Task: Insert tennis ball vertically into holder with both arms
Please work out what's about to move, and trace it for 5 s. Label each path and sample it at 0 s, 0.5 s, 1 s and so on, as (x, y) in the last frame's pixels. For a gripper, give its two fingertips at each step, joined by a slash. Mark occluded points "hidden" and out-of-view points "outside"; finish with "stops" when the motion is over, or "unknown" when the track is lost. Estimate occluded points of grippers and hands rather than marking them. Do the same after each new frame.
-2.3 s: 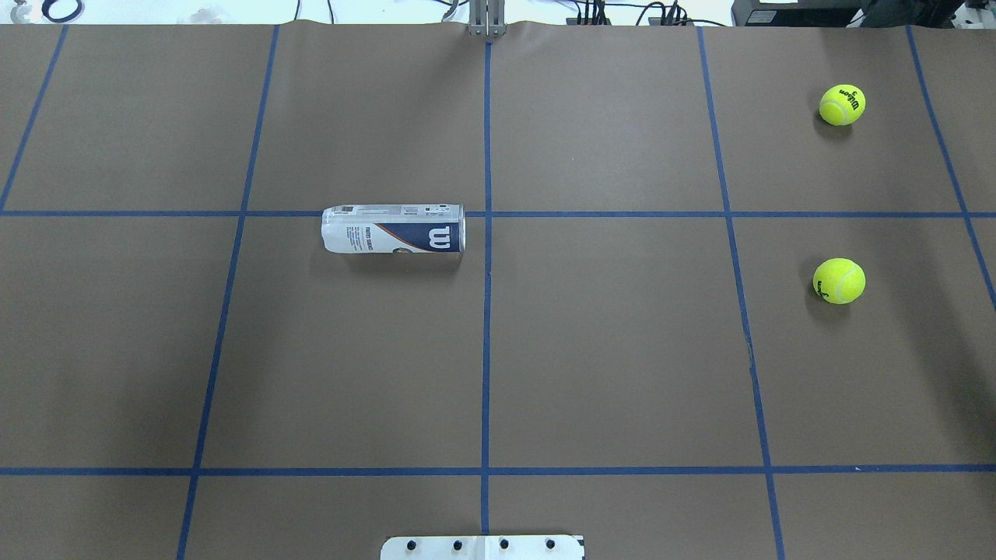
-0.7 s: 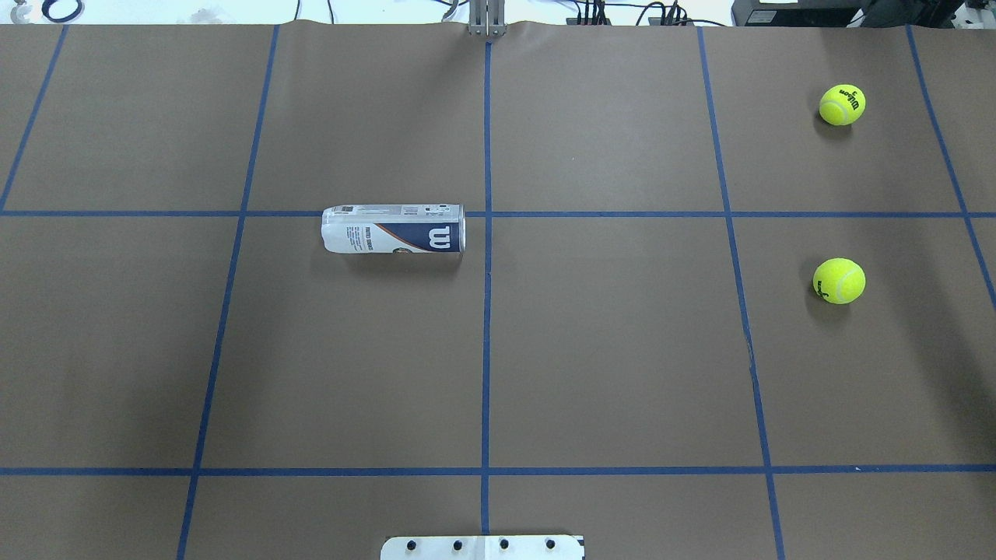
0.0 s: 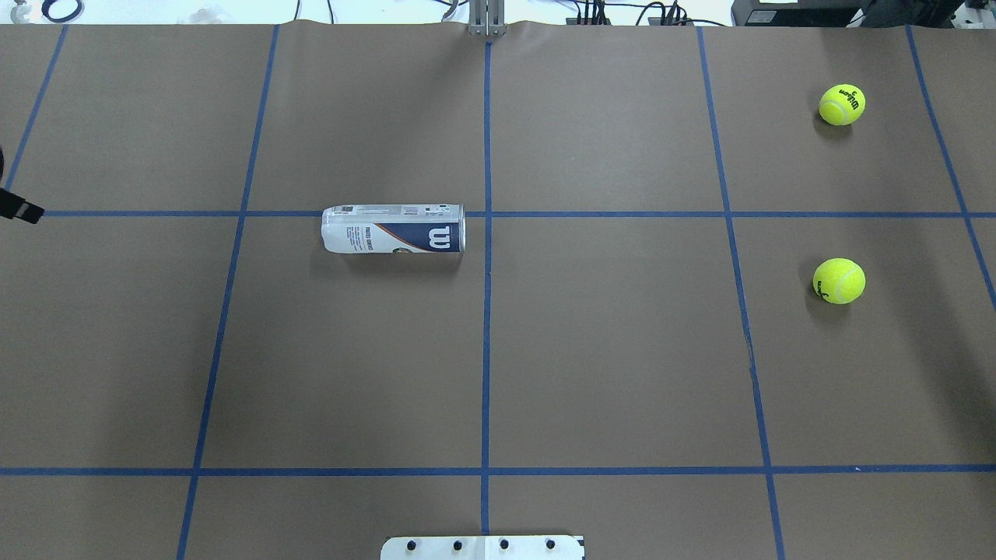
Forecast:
robot's left gripper: outside/(39, 218) (153, 168)/(190, 202) (282, 182)/(310, 228) (382, 174)/(399, 228) (428, 155)/(433, 208) (451, 163)/(449, 217) (460, 182)/(456, 237) (465, 196)/(461, 250) stops

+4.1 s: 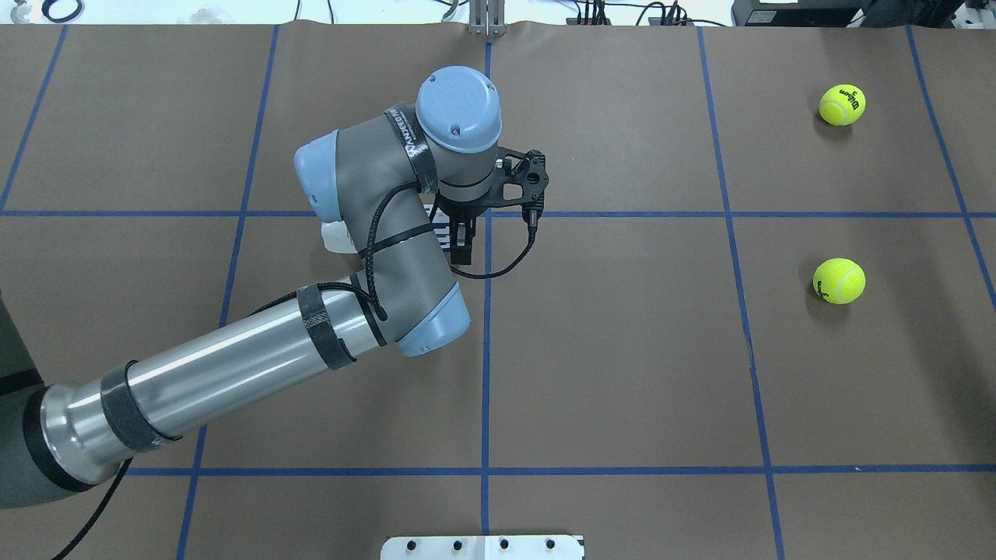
Wilson tennis ball can: (394, 229) (394, 229) (394, 229) (394, 229) (394, 229) (394, 229) (394, 229) (408, 216) (438, 190) (468, 163) (493, 168)
robot's left gripper: (466, 199)/(463, 253) (464, 192)/(462, 246) (460, 197)/(459, 249) (457, 200)/(456, 252) (456, 202)/(456, 254) (459, 202)/(459, 254) (460, 203)/(460, 252) (475, 181)/(478, 227) (510, 129)/(528, 179) (485, 91)/(519, 134) (484, 101)/(521, 141)

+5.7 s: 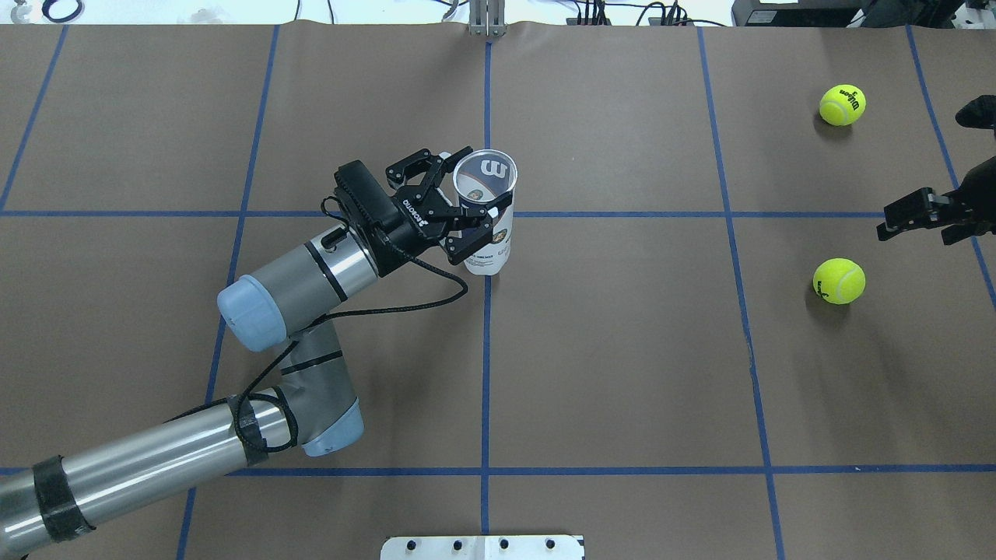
Wilson tennis ball can: (486, 212) (487, 216) (488, 220) (489, 222) (489, 223) (489, 225) (492, 226) (494, 227) (491, 226) (495, 238) (495, 246)
yellow tennis ball: (839, 280) (839, 280) (839, 280) (839, 280) (838, 280) (834, 279) (809, 247) (749, 193) (665, 144) (597, 124) (526, 135)
robot's left gripper: (474, 152)/(509, 191) (475, 165)/(509, 206) (476, 165)/(510, 205) (477, 167)/(511, 208) (479, 167)/(513, 209) (478, 168)/(512, 210) (481, 169)/(516, 211) (484, 169)/(519, 210) (476, 168)/(511, 209) (482, 188)/(516, 231) (484, 195)/(519, 241)
robot's right gripper: (883, 234)/(943, 237) (848, 252)/(907, 255) (824, 273)/(883, 273) (819, 284)/(877, 282) (810, 282)/(867, 279) (810, 282)/(854, 280) (795, 259)/(836, 259) (721, 173)/(766, 183) (640, 128)/(685, 149) (551, 108)/(597, 139) (486, 132)/(534, 164)

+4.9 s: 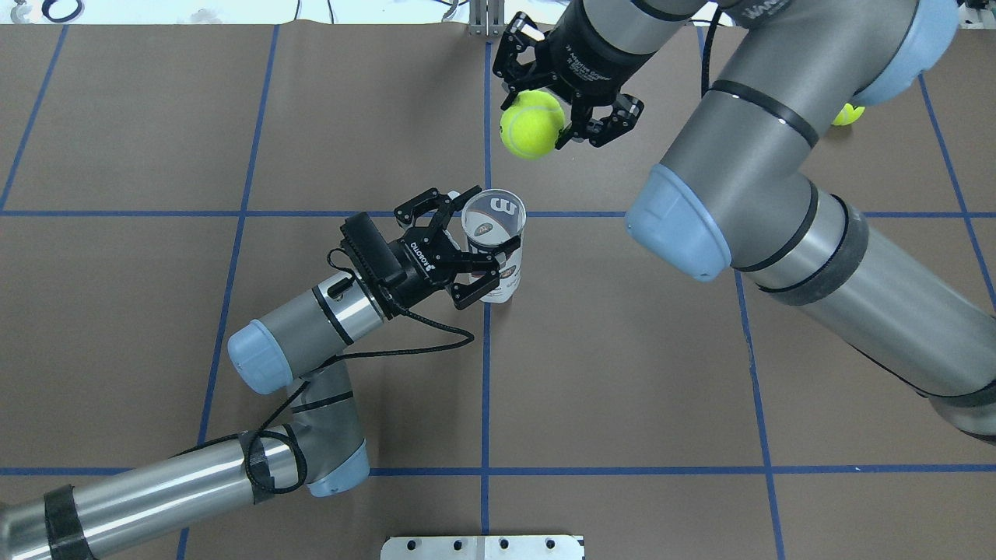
yellow tennis ball: (532, 124) (498, 177) (490, 199) (488, 210) (487, 216) (489, 223) (492, 255) (489, 261) (488, 261) (481, 258) (479, 258)
robot's right gripper: (494, 123)/(541, 155) (472, 166)/(519, 196) (465, 191)/(512, 219) (467, 195)/(513, 222) (466, 202)/(512, 228) (469, 203)/(515, 229) (464, 194)/(529, 230) (497, 194)/(561, 231) (597, 162)/(660, 192) (683, 150)/(748, 168) (739, 140)/(805, 151)

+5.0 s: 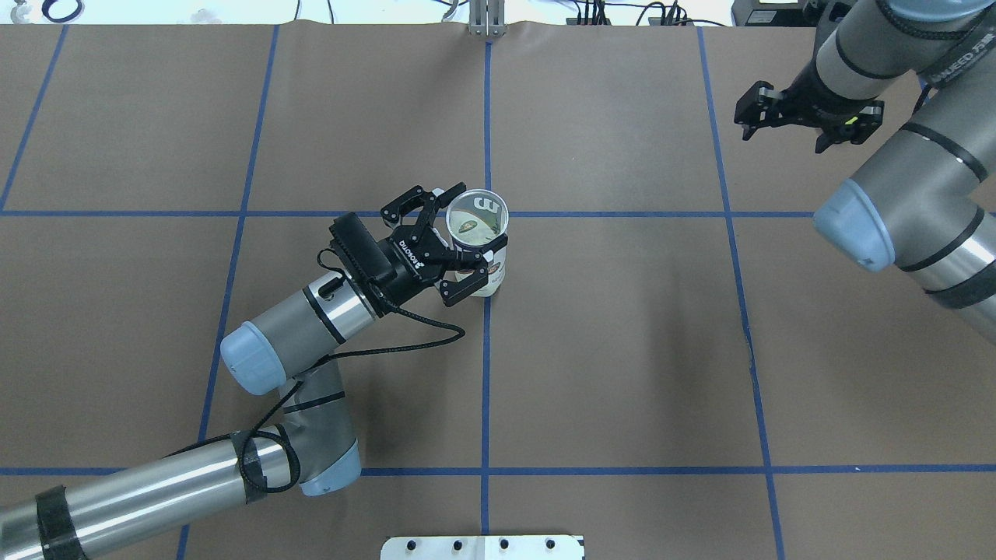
yellow Wilson tennis ball: hidden (842, 104) (842, 104) (842, 104) (842, 104) (841, 104) (837, 90) (833, 73) (732, 104) (622, 139) (528, 171)
robot's right gripper: (744, 138)/(810, 149) (827, 121)/(893, 126) (840, 111)/(897, 122) (833, 93)/(880, 117) (820, 94)/(866, 117) (815, 103)/(861, 124) (819, 106)/(853, 120) (798, 72)/(835, 89) (666, 121)/(703, 150) (545, 141)/(583, 178) (483, 185)/(525, 220)

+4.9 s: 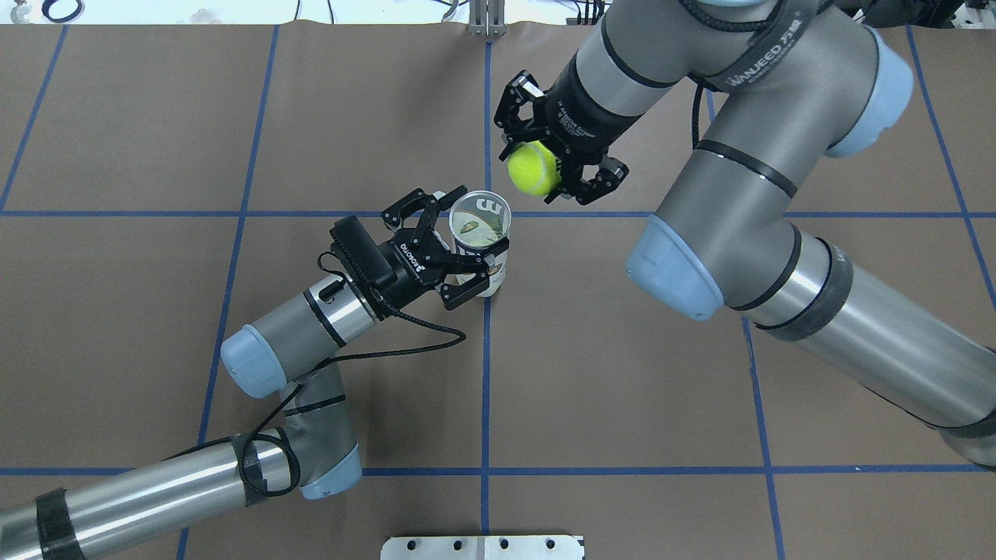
yellow Wilson tennis ball: (534, 168) (507, 182) (480, 195) (479, 235) stops
robot's left gripper: (468, 192)/(507, 240) (468, 192)/(506, 240) (468, 191)/(506, 239) (467, 190)/(506, 239) (431, 184)/(473, 235) (314, 187)/(358, 238) (220, 154)/(273, 192) (194, 109)/(246, 134) (135, 111)/(185, 125) (40, 150)/(91, 150) outside/(16, 167)
robot's right gripper: (492, 176)/(533, 211) (456, 195)/(497, 228) (446, 192)/(494, 231) (441, 189)/(500, 236) (462, 155)/(520, 204) (615, 126)/(672, 169) (793, 137)/(856, 157) (921, 144)/(988, 150) (974, 144)/outside (990, 146)/outside (993, 157)/outside

